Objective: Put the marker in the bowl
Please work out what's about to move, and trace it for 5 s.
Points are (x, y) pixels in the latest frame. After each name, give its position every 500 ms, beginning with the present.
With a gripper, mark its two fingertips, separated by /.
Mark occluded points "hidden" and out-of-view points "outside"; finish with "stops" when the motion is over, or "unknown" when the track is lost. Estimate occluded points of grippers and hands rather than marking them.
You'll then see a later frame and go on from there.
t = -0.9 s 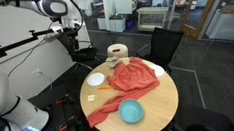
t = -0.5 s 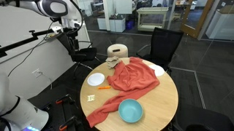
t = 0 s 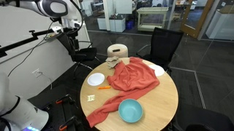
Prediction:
gripper: (77, 54)/(73, 50) (85, 58)/(82, 53) (92, 67)/(90, 61) (94, 77)/(93, 70) (94, 81)/(94, 74) (95, 82)/(95, 75) (99, 85)/(99, 77) (102, 88)/(102, 81) (104, 89)/(104, 82) (104, 90)/(104, 84) (105, 90)/(105, 87)

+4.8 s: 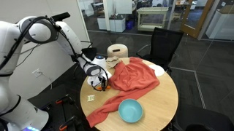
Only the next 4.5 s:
orange marker: (104, 88) (105, 87) (106, 83) (111, 81) (118, 87) (124, 96) (128, 103) (131, 106) (131, 113) (131, 113)
gripper: (105, 90)/(105, 86) (105, 89)/(105, 88) (107, 84)/(107, 83) (111, 81)/(111, 79) (119, 88)/(119, 86) (123, 98)/(124, 96) (127, 105)/(128, 102) (130, 107)/(131, 105) (131, 111)/(135, 104) (131, 111)/(136, 101)

